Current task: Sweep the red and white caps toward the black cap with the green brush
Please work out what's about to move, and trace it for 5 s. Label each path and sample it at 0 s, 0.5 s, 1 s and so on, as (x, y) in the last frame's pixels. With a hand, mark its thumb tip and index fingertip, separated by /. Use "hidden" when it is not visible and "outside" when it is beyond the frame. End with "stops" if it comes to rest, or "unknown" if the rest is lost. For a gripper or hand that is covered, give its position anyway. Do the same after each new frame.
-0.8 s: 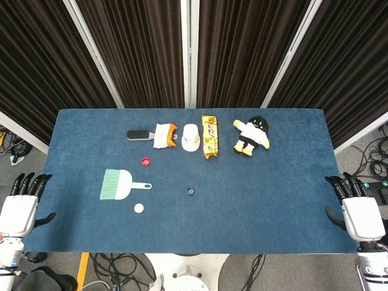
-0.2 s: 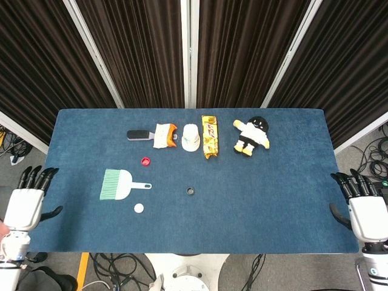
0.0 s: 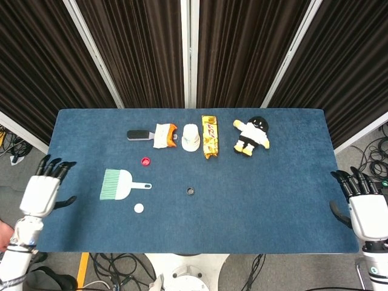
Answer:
green hand brush: (122, 184) (122, 184) (122, 184) (122, 184) (122, 184) (123, 184) (124, 172) (128, 157) (147, 161) (168, 176) (181, 183)
left robot hand: (76, 198)/(76, 163) (118, 189)/(124, 167) (131, 189)/(139, 173) (134, 189)/(144, 175) (136, 189)/(146, 177) (137, 189)/(146, 178) (135, 175)/(143, 162) (137, 156)/(142, 143) (155, 159)/(159, 146) (178, 174)/(183, 161) (192, 182)/(196, 169)
right robot hand: (331, 202)/(331, 173) (338, 203)/(339, 173) (343, 204)/(346, 174) (346, 205)/(350, 175) (347, 204)/(351, 174) (347, 203)/(351, 174) (349, 204)/(353, 174) (352, 205)/(356, 175) (351, 206)/(356, 175) (351, 206)/(355, 176) (353, 207)/(358, 176)

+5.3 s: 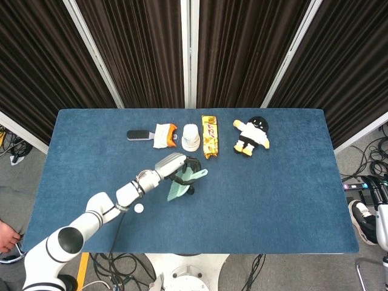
green hand brush: (184, 183) (184, 179) (155, 181) (139, 194) (146, 202) (171, 197) (189, 191) (176, 179) (146, 173) (128, 183) (129, 183)
white bottle cap: (139, 208) (139, 208) (139, 208) hidden hidden hidden hidden hidden (184, 193) stops
left robot hand: (195, 181)/(198, 168) (195, 178)/(198, 165) (164, 179)/(167, 166) (148, 190)/(148, 177) (156, 197)/(154, 185) (183, 194)/(181, 181) (200, 190)/(201, 177) (186, 179)/(188, 164) (156, 175)/(161, 159) (123, 184)/(128, 160) (100, 181)/(101, 147)
right robot hand: (355, 208)/(361, 177) (354, 205)/(359, 174) (343, 200)/(346, 169) (340, 200)/(343, 169) (343, 202)/(346, 170) (346, 203)/(349, 172) (349, 203)/(352, 173) (349, 203)/(353, 172) (347, 203)/(350, 172) (342, 205)/(346, 173) (339, 206)/(343, 172)

